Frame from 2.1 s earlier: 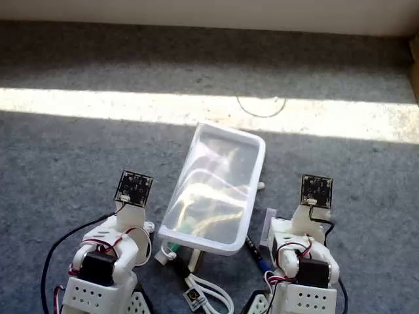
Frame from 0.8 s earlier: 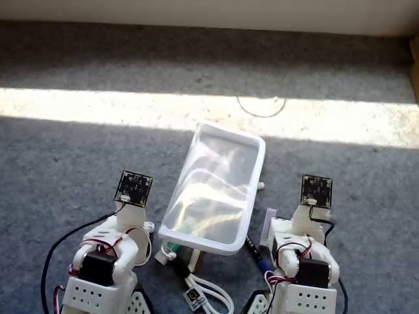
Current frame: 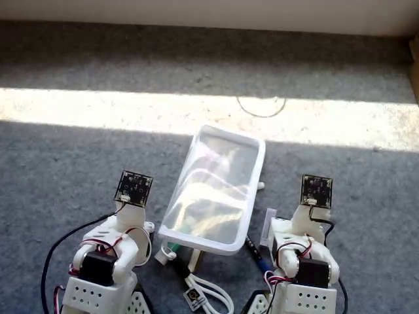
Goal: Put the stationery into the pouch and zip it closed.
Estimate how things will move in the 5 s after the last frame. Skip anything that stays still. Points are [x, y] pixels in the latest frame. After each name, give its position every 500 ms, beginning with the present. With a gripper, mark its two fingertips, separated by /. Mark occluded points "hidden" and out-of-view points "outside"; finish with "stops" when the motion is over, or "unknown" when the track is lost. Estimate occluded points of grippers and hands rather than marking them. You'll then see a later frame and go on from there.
right gripper: [288, 224]/[293, 224] [288, 224]/[293, 224] [288, 224]/[293, 224] [289, 194]/[293, 194] [296, 177]/[299, 177] [261, 199]/[264, 198] [224, 222]/[234, 215] [203, 242]/[223, 226] [190, 259]/[208, 240] [184, 272]/[199, 251] [183, 274]/[198, 253]

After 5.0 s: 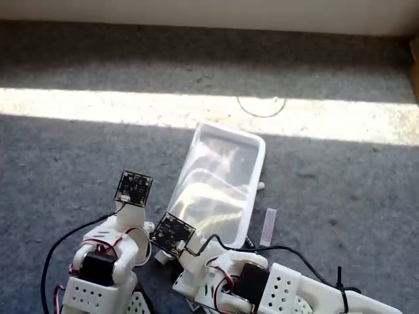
clear zipper pouch: [213, 187] [213, 187] [213, 187] [213, 187] [213, 187] [214, 186] [216, 185] [221, 182] [225, 173] [226, 167] [231, 159]
right gripper: [183, 274]/[198, 253] [181, 275]/[197, 254] [180, 274]/[195, 256] [179, 272]/[192, 258] [179, 271]/[189, 261] [180, 267]/[189, 259] [183, 262]/[190, 255] [192, 250]/[199, 243] [195, 226]/[202, 220] [194, 218]/[201, 212] [201, 205]/[209, 200]

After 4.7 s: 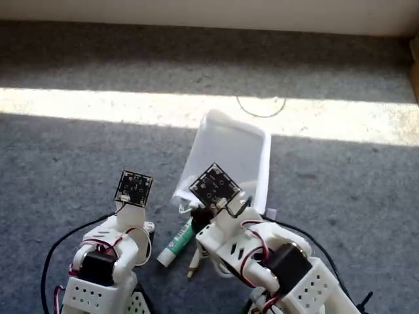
clear zipper pouch: [227, 165] [235, 156] [238, 152] [240, 151] [239, 151] [243, 149] [247, 148] [247, 148] [245, 148] stops
left gripper: [133, 226]/[137, 227] [133, 226]/[137, 227] [133, 226]/[137, 227] [130, 218]/[135, 219] [127, 193]/[131, 193] [133, 163]/[136, 163] [139, 154]/[142, 154] [139, 153]/[154, 154] [149, 158]/[173, 161] [166, 168]/[192, 176] [181, 177]/[205, 187]
right gripper: [193, 215]/[201, 209] [207, 198]/[214, 194] [210, 195]/[219, 190] [211, 195]/[220, 188] [211, 195]/[220, 188] [214, 192]/[223, 185] [218, 189]/[228, 182] [219, 188]/[228, 182] [216, 190]/[226, 184] [213, 193]/[223, 186] [212, 194]/[222, 186]

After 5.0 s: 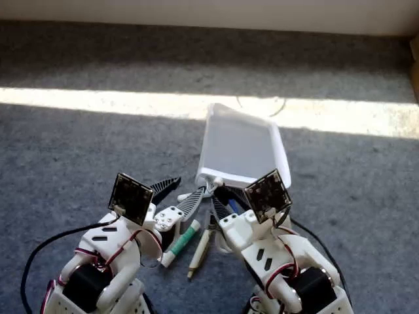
clear zipper pouch: [242, 148] [243, 148] [240, 149] [236, 149] [233, 149] [228, 147] [224, 145] [220, 142] [217, 139] [214, 137] [212, 135]
left gripper: [181, 177]/[205, 187] [185, 173]/[208, 181] [184, 171]/[200, 177] [183, 169]/[192, 173] [182, 168]/[186, 170] [180, 167]/[184, 168] [178, 166]/[182, 167] [175, 164]/[179, 166] [171, 163]/[175, 164] stops
right gripper: [212, 194]/[222, 186] [213, 193]/[223, 186] [213, 193]/[222, 186] [212, 193]/[222, 186] [215, 192]/[225, 185] [222, 188]/[231, 182] [228, 184]/[238, 179] [232, 184]/[244, 177] [234, 187]/[250, 177] [230, 191]/[250, 176] [218, 195]/[240, 173]

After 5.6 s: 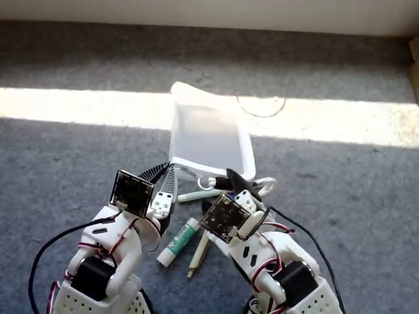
right gripper: [204, 200]/[228, 169] [204, 196]/[213, 185] [210, 196]/[216, 188] [218, 196]/[224, 188] [226, 196]/[232, 188] [231, 201]/[242, 189] [215, 206]/[236, 184] [198, 209]/[223, 182] [190, 209]/[212, 183] [185, 207]/[204, 186] [189, 204]/[200, 192]

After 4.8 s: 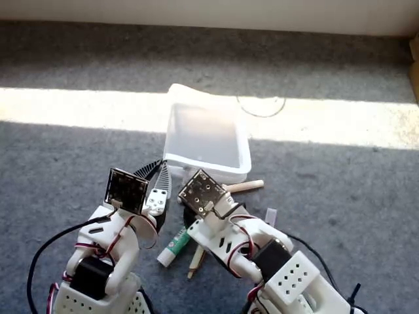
clear zipper pouch: [206, 135] [206, 135] [208, 135] [208, 135] [207, 135] [206, 134] [201, 134] [193, 138] [185, 142] [182, 144] [182, 144]
left gripper: [162, 159]/[166, 160] [163, 160]/[168, 162] [164, 160]/[168, 162] [163, 160]/[167, 161] [163, 160]/[167, 161] [162, 159]/[166, 161] [160, 159]/[164, 160] [156, 158]/[160, 160] [153, 158]/[157, 159] [144, 169]/[153, 172] [131, 187]/[149, 193]
right gripper: [187, 205]/[200, 190] [192, 203]/[200, 196] [208, 209]/[215, 201] [229, 205]/[236, 198] [213, 206]/[233, 186] [194, 210]/[223, 179] [192, 209]/[221, 178] [193, 217]/[220, 185] [195, 224]/[220, 192] [203, 220]/[227, 191] [215, 207]/[238, 185]

